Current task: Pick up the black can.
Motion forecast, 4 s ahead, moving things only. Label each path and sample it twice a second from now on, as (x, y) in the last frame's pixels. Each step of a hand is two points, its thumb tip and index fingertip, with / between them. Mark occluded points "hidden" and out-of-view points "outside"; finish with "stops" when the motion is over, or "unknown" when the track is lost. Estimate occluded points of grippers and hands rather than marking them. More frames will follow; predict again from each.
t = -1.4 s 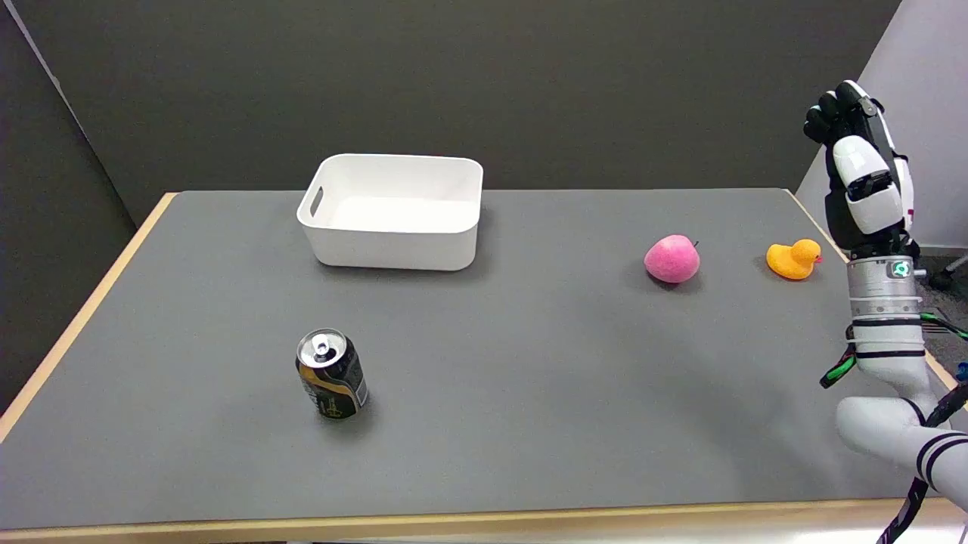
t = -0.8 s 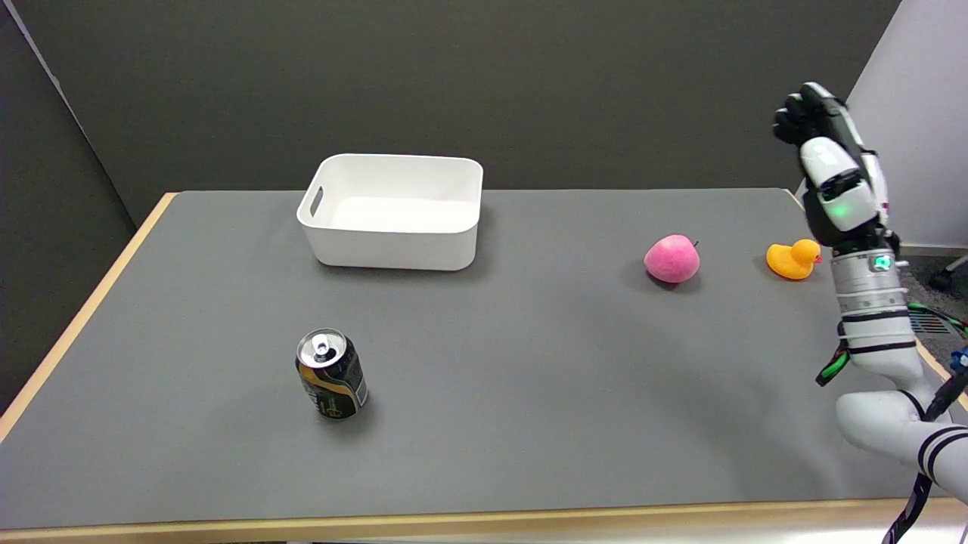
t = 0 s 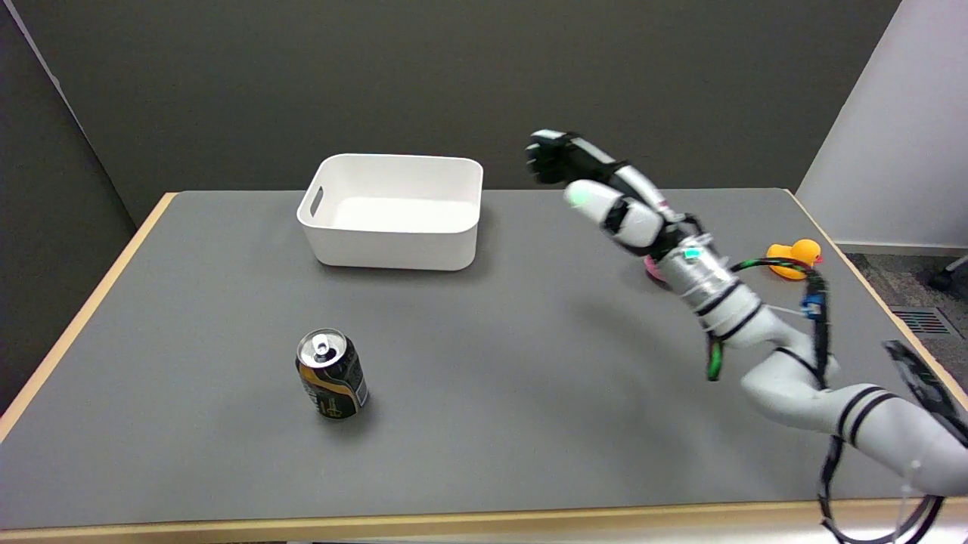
black and white robot hand: (570, 193)/(534, 136) (461, 245)/(427, 193) (372, 291)/(339, 243) (334, 323)/(304, 277) (315, 345)/(292, 299) (318, 366)/(295, 312) (322, 377)/(297, 320) (324, 383)/(301, 336) (322, 390)/(312, 347)

